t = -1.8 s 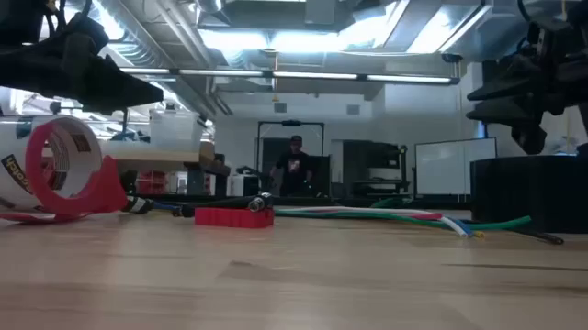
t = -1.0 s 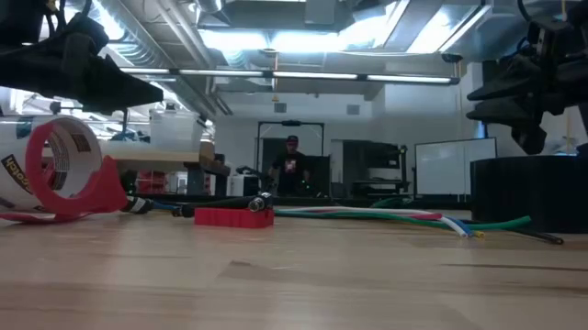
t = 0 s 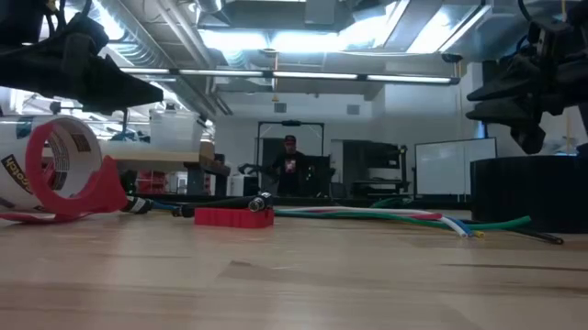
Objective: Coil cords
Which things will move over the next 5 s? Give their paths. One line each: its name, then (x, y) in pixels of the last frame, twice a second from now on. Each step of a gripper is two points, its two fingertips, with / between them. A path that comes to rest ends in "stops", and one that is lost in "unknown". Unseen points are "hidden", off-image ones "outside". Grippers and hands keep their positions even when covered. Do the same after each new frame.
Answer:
green cord on black spool: (393, 204) (393, 204) (393, 204) (393, 204) (393, 204) (393, 204) (393, 204) (385, 204) (380, 204) (374, 203) (363, 203)
robot's right gripper: (469, 105)/(468, 121) (461, 77)/(459, 95) (457, 80)/(459, 95) (451, 86)/(454, 102) (429, 88)/(443, 105) (410, 164)/(429, 172) (401, 177)/(416, 187) (395, 194)/(410, 204) (388, 191)/(402, 202) (387, 187)/(401, 200) (377, 182)/(390, 195)

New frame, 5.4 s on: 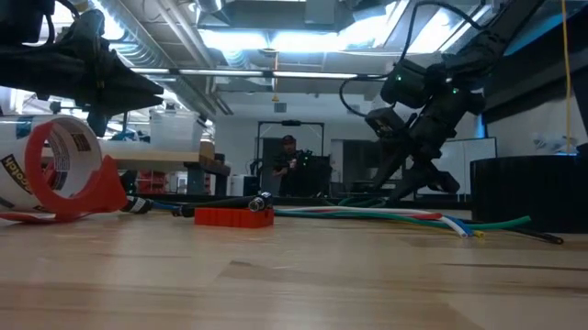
green cord on black spool: (362, 203) (349, 202) (348, 202) (347, 202) (344, 202) (338, 201) (333, 199) (318, 191) (275, 144) (249, 101) (241, 96)
robot's left gripper: (161, 100)/(162, 93) (161, 101)/(162, 93) (161, 101)/(162, 93) (161, 101)/(162, 93) (161, 101)/(162, 93) (161, 100)/(162, 93) (161, 101)/(162, 93) (161, 101)/(162, 93) (161, 101)/(162, 93) (162, 99)/(164, 91) (184, 101)/(186, 95)
robot's right gripper: (377, 190)/(391, 203) (364, 185)/(377, 199) (362, 181)/(375, 196) (358, 180)/(370, 195) (357, 182)/(370, 196) (344, 185)/(355, 201) (345, 196)/(353, 206) (332, 188)/(332, 189) (291, 124)/(291, 125) (268, 77)/(268, 77) (264, 75)/(264, 75)

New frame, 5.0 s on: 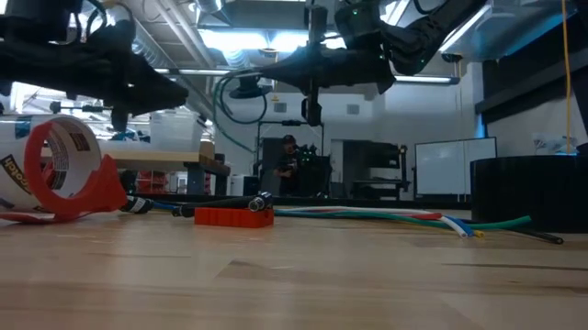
green cord on black spool: (241, 96) (242, 98) (244, 103) (243, 100) (239, 80) (241, 78) (272, 117) (294, 113) (273, 93) (266, 86) (278, 97)
robot's left gripper: (186, 101)/(188, 95) (217, 113)/(220, 108) (222, 112)/(223, 112) (235, 86)/(236, 86) (222, 125)/(223, 124) (213, 139)/(213, 139) (208, 140)/(208, 140) (217, 115)/(218, 115) (218, 133)/(219, 133) (204, 142)/(218, 138) (191, 146)/(205, 143)
robot's right gripper: (264, 75)/(264, 75) (264, 79)/(264, 79) (267, 85)/(267, 85) (270, 81)/(270, 81) (269, 40)/(269, 40) (270, 36)/(270, 36) (305, 95)/(305, 95) (333, 88)/(333, 88) (333, 53)/(333, 53) (309, 56)/(309, 56) (303, 95)/(303, 95)

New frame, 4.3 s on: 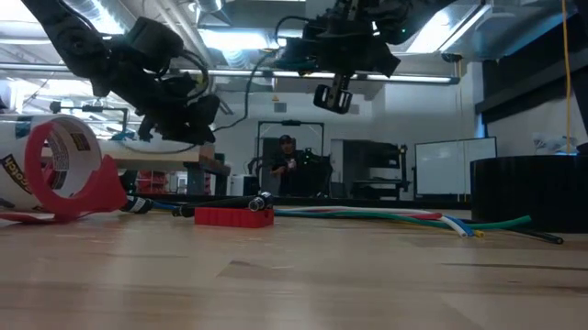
green cord on black spool: (261, 82) (273, 93) (285, 104) (298, 115) (297, 125) (309, 129) (317, 129) (315, 124) (311, 120) (304, 116) (283, 108)
robot's left gripper: (205, 143)/(215, 141) (202, 139)/(216, 134) (172, 148)/(186, 149) (234, 108)/(240, 90) (255, 94)/(259, 70) (264, 83)/(268, 56) (303, 95)/(308, 68) (307, 86)/(310, 57) (308, 78)/(310, 57) (309, 68)/(309, 68) (306, 75)/(306, 75)
robot's right gripper: (323, 43)/(323, 43) (301, 83)/(301, 83) (311, 99)/(311, 99) (325, 78)/(325, 78) (326, 82)/(326, 82) (339, 87)/(339, 87) (352, 84)/(352, 84) (353, 76)/(353, 76) (347, 75)/(347, 75) (341, 71)/(341, 71) (331, 81)/(332, 95)

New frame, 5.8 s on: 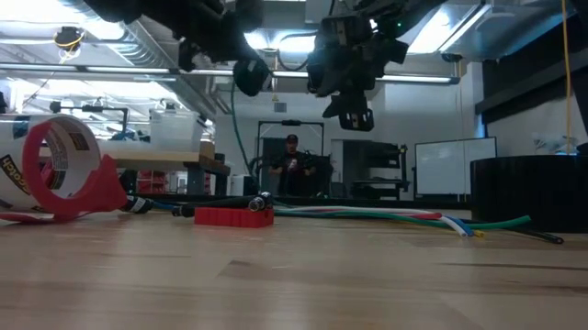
green cord on black spool: (249, 96) (236, 68) (207, 65) (191, 71) (212, 66) (256, 67) (283, 68) (300, 69) (303, 65) (316, 59) (323, 58)
robot's left gripper: (257, 56)/(257, 56) outside outside (184, 16)/(184, 16) (203, 6)/(203, 6) (256, 1)/(256, 1) (299, 23)/(299, 23) (304, 19)/(304, 19) (304, 8)/(304, 8) outside outside
robot's right gripper: (326, 99)/(330, 117) (335, 99)/(341, 118) (362, 35)/(365, 57) outside (392, 27)/(388, 46) (361, 60)/(360, 80) (353, 34)/(347, 55) (345, 38)/(341, 58) (344, 39)/(341, 58) (345, 35)/(341, 54) (345, 34)/(344, 38)

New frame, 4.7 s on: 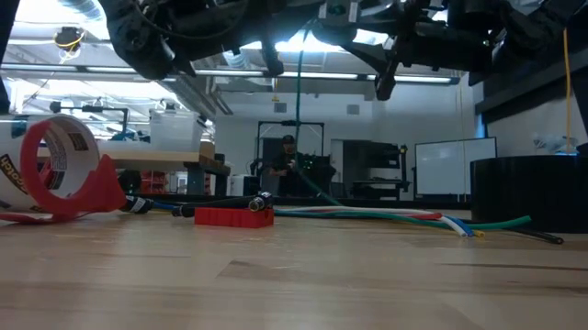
green cord on black spool: (323, 58) (323, 59) (323, 60) (329, 77) (347, 63) (364, 60) (372, 68) (360, 75) (360, 74) (361, 72) (362, 68)
robot's left gripper: outside outside (327, 12)/(328, 3) (322, 25)/(324, 11) (325, 65)/(329, 53) (330, 62)/(333, 50) (328, 40)/(330, 26) (335, 41)/(337, 26) (334, 38)/(336, 23) (324, 43)/(327, 30) (329, 36)/(331, 21)
robot's right gripper: (346, 28)/(341, 47) (345, 38)/(344, 41) (347, 45)/(347, 45) (357, 73)/(357, 73) (380, 51)/(381, 51) (382, 46)/(382, 46) (380, 48)/(380, 48) (369, 57)/(369, 57) (370, 57)/(370, 57) (371, 56)/(371, 56) (369, 51)/(369, 51)

